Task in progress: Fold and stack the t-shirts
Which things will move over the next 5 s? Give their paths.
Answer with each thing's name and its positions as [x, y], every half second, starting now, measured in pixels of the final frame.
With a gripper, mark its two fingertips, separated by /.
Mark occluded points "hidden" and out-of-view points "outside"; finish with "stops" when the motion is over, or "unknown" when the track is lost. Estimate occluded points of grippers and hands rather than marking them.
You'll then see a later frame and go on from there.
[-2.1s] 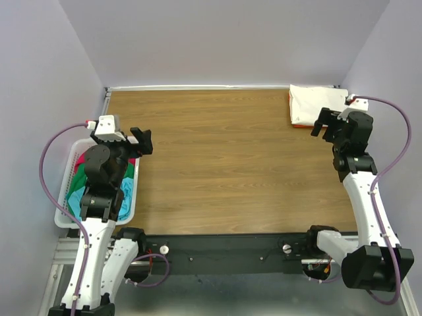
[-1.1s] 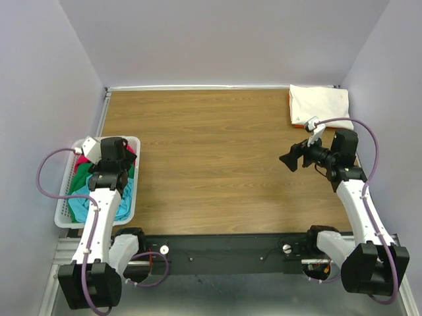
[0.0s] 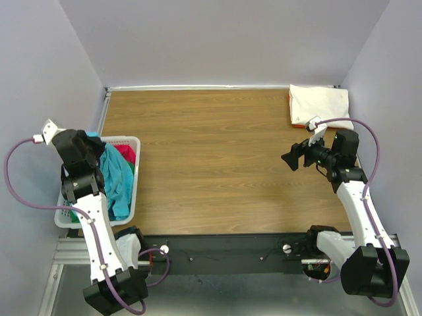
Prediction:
turquoise t-shirt: [109, 176] [172, 113] [189, 159] [196, 192] [195, 192] [195, 192] [198, 191] [204, 189] [211, 186] [215, 184] [216, 184]
robot's left gripper: [98, 137]/[98, 137] [163, 87]/[163, 87] [206, 96]/[206, 96] [201, 168]/[201, 168] [189, 152]/[197, 153] [189, 171]/[197, 173] [208, 207]/[216, 210] [216, 215]/[221, 217] [219, 204]/[219, 204] [221, 205]/[221, 205] [221, 200]/[221, 200]
robot's right gripper: [283, 155]/[299, 145] [283, 155]/[300, 145] [285, 155]/[303, 145] [285, 156]/[302, 146] [252, 181]/[257, 166] [226, 194]/[228, 181] [228, 182]/[228, 182] [237, 177]/[237, 177] [246, 174]/[246, 174] [247, 185]/[251, 178] [248, 186]/[249, 185]

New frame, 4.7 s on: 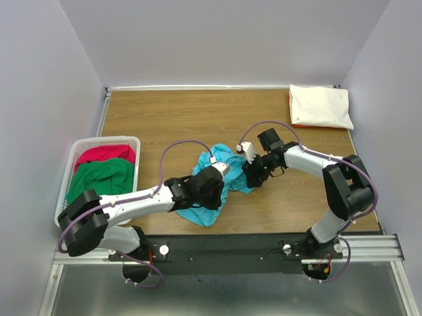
turquoise t-shirt: [216, 184] [216, 184] [247, 163] [278, 141] [256, 156] [237, 167] [234, 169] [234, 169] [234, 169] [237, 166] [243, 91]
robot's left gripper: [221, 204]/[221, 204] [220, 196]/[220, 196] [219, 159]/[219, 159] [252, 157]/[252, 157] [234, 147]/[234, 147] [184, 176]/[193, 172] [200, 144]/[211, 144] [206, 137]/[217, 139] [210, 133]/[218, 135] [215, 129]/[215, 129] [178, 61]/[178, 61]
robot's right gripper: [248, 187]/[252, 179] [252, 185]/[252, 185] [277, 143]/[277, 143] [309, 105]/[309, 105] [273, 82]/[273, 82] [223, 132]/[232, 123] [265, 150]/[273, 144] [285, 163]/[295, 159] [284, 162]/[293, 159] [289, 144]/[289, 144] [316, 83]/[316, 83]

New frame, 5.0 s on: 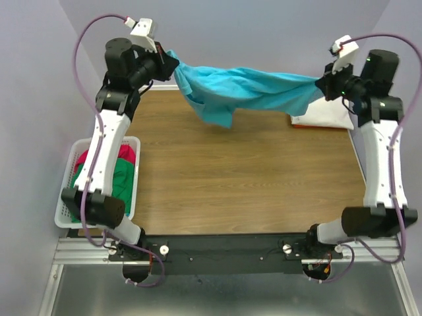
turquoise t-shirt: [243, 91] [257, 162] [245, 180] [243, 180] [243, 180] [243, 180] [240, 177] [235, 172] [233, 172] [234, 173] [236, 169]
robot's left gripper: [178, 61]/[178, 61] [185, 140]/[185, 140] [184, 180]/[190, 179] [168, 176]/[177, 172] [163, 184]/[169, 179] [166, 180]/[166, 180] [174, 145]/[174, 145] [175, 129]/[175, 129] [174, 135]/[174, 135] [175, 138]/[175, 138] [172, 138]/[172, 138]
robot's right gripper: [316, 83]/[316, 83] [328, 143]/[328, 143] [303, 169]/[314, 163] [297, 164]/[309, 156] [294, 165]/[305, 157] [294, 166]/[305, 158] [296, 177]/[307, 170] [296, 172]/[308, 166] [292, 169]/[301, 165] [300, 165]/[300, 165] [317, 166]/[317, 166]

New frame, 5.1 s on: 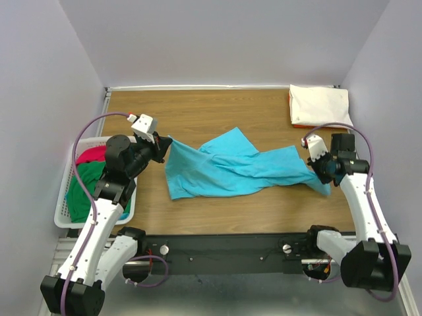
turquoise t-shirt: [236, 168] [237, 169] [237, 169] [238, 168] [251, 128] [240, 107] [258, 161] [238, 189] [234, 181] stops
robot's left gripper: [172, 138]/[172, 138] [173, 142]/[173, 142] [173, 143]/[173, 143] [172, 142]/[172, 142] [148, 106]/[148, 106] [73, 62]/[73, 62] [89, 68]/[89, 68] [171, 115]/[171, 115] [181, 101]/[181, 101] [176, 104]/[176, 104] [174, 114]/[174, 114]
robot's right gripper: [318, 176]/[320, 175] [299, 159]/[308, 154] [290, 152]/[298, 149] [294, 150]/[294, 150] [336, 81]/[336, 81] outside [420, 47]/[420, 47] [305, 123]/[305, 123] [294, 122]/[294, 122] [298, 122]/[298, 122] [301, 129]/[301, 129]

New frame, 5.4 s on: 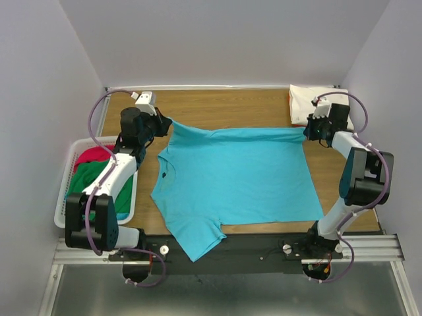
turquoise t-shirt: [232, 180] [231, 184] [231, 186] [231, 188] [230, 189] [230, 189] [230, 189] [230, 189] [229, 188] stops
robot's left gripper: [171, 120]/[171, 120] [169, 130]/[169, 130] [165, 134]/[165, 134] [165, 144]/[165, 144] [167, 156]/[172, 155] [166, 150]/[174, 149] [167, 141]/[175, 139] [175, 139]/[181, 139] [171, 139]/[171, 139] [169, 139]/[169, 139] [158, 128]/[158, 128]
robot's right gripper: [304, 132]/[304, 132] [307, 134]/[307, 134] [307, 138]/[307, 138] [307, 141]/[307, 141] [309, 155]/[318, 152] [295, 155]/[301, 152] [293, 155]/[299, 153] [293, 155]/[299, 152] [294, 155]/[300, 153] [294, 155]/[300, 154] [293, 152]/[299, 150]

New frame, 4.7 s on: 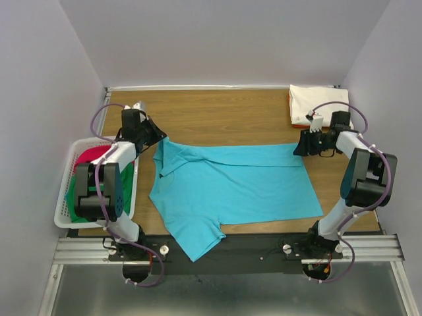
turquoise t-shirt: [228, 188] [224, 186] [224, 186] [224, 186] [224, 186] [224, 186] [224, 186] [224, 186] [224, 186] [228, 185] [240, 179]
robot's left gripper: [165, 134]/[165, 134] [155, 129]/[157, 128] [163, 124]/[169, 123] [181, 149]/[187, 150] [181, 145]/[187, 146] [185, 150]/[185, 150] [191, 175]/[194, 175] [174, 145]/[187, 145] [151, 138]/[163, 134] [148, 134]/[158, 130] [158, 126]/[166, 123]
robot's right gripper: [294, 153]/[300, 152] [293, 152]/[300, 150] [282, 151]/[287, 149] [281, 154]/[286, 152] [281, 154]/[286, 152] [281, 155]/[286, 152] [281, 155]/[286, 153] [284, 153]/[290, 151] [288, 144]/[295, 143] [294, 142]/[294, 142] [307, 137]/[307, 137]

